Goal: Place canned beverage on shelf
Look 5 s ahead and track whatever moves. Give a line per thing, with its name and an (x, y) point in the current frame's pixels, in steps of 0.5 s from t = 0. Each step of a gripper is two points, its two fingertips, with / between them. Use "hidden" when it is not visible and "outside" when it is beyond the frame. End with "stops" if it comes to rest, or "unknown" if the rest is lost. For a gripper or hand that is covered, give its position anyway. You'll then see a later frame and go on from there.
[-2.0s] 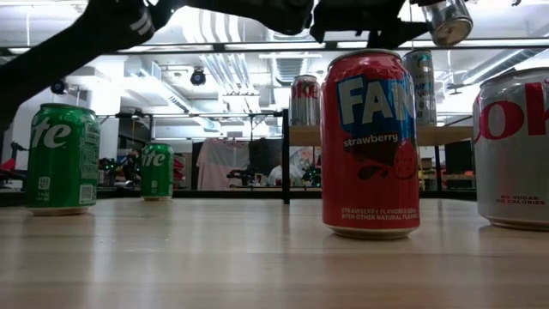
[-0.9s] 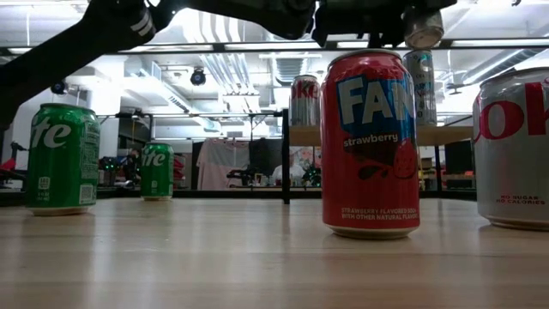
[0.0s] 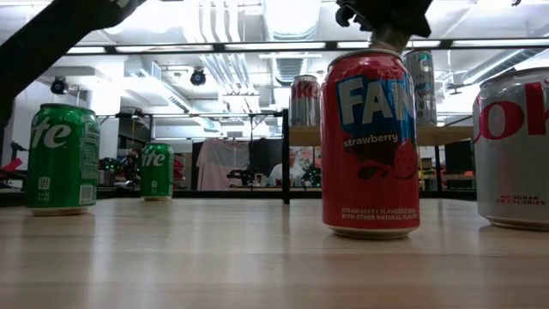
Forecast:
slim silver can with fruit graphics: (392, 28) (360, 8) (301, 15) (287, 23) (283, 23) (288, 20) (328, 8) (407, 3) (451, 14) (475, 33) (474, 57)
robot's left gripper: (402, 26)/(421, 27) outside (304, 22)/(322, 18) (290, 27)/(308, 23) (292, 23)/(310, 17) (294, 18)/(315, 11) (297, 3)/outside outside outside outside outside
robot's right gripper: outside outside outside outside outside outside outside outside outside (442, 1)/(447, 11) (442, 38)/(452, 40)

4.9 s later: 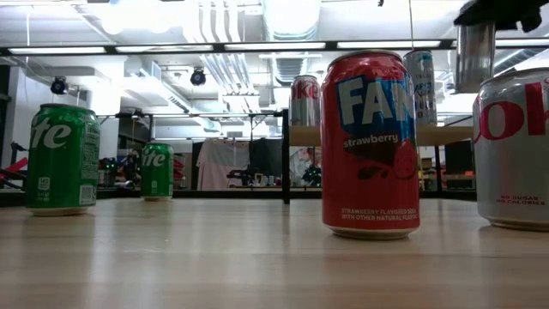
slim silver can with fruit graphics: (474, 55) (471, 64) (467, 72) (466, 81) (462, 88) stops
robot's right gripper: (444, 30)/(453, 34) (441, 43)/(455, 44) (434, 52)/(450, 51) (435, 67)/(453, 66) (434, 74)/(453, 71) (437, 71)/(457, 69) (434, 71)/(461, 68) (435, 62)/(462, 59) (415, 23)/(437, 32) (409, 32)/(422, 43) (418, 17)/(420, 18)

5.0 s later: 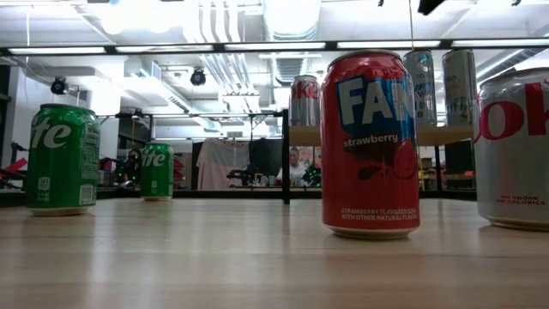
robot's right gripper: (418, 17)/(420, 18) (427, 10)/(428, 10) (439, 33)/(439, 33) (446, 29)/(446, 29) (438, 44)/(438, 44) (439, 50)/(439, 50) (443, 30)/(443, 30) (430, 34)/(430, 34) (433, 59)/(433, 59) (446, 42)/(446, 42) (449, 47)/(449, 47)

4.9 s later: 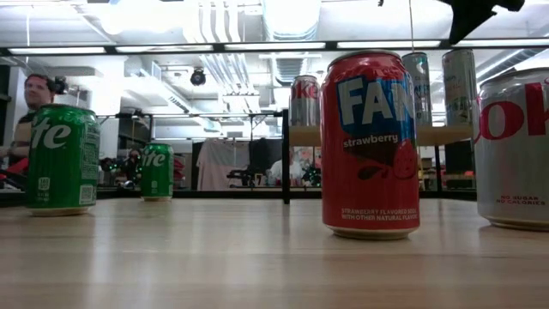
robot's right gripper: (450, 44)/(450, 44) (444, 52)/(444, 52) (443, 55)/(443, 55) (444, 54)/(444, 54) (437, 42)/(437, 42) (462, 53)/(462, 53) (465, 54)/(465, 54) (461, 49)/(461, 49) (435, 49)/(435, 49) (441, 55)/(441, 55) (445, 55)/(445, 55)

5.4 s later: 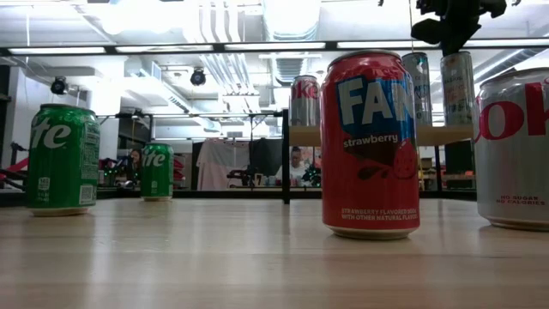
robot's right gripper: (447, 59)/(447, 59) (445, 60)/(445, 60) (442, 58)/(442, 58) (440, 57)/(440, 57) (423, 44)/(423, 44) (412, 49)/(412, 49) (416, 54)/(416, 54) (418, 51)/(418, 51) (415, 58)/(415, 58) (419, 55)/(419, 55) (420, 56)/(420, 56)

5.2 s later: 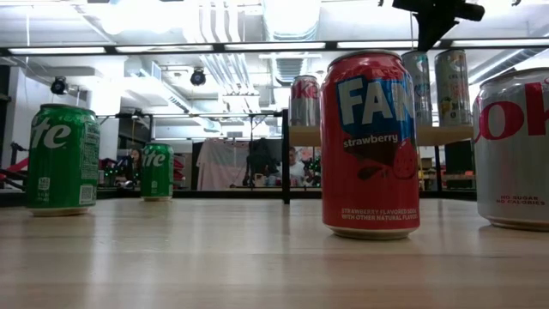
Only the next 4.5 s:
robot's left gripper: outside outside outside outside (228, 4)/outside outside outside outside outside outside
robot's right gripper: (419, 56)/(419, 56) (419, 43)/(419, 43) (408, 35)/(408, 35) (375, 34)/(375, 34) (375, 64)/(375, 64) (367, 40)/(367, 40) (377, 47)/(377, 47) (369, 58)/(369, 58) (364, 68)/(364, 68) (367, 69)/(367, 69)

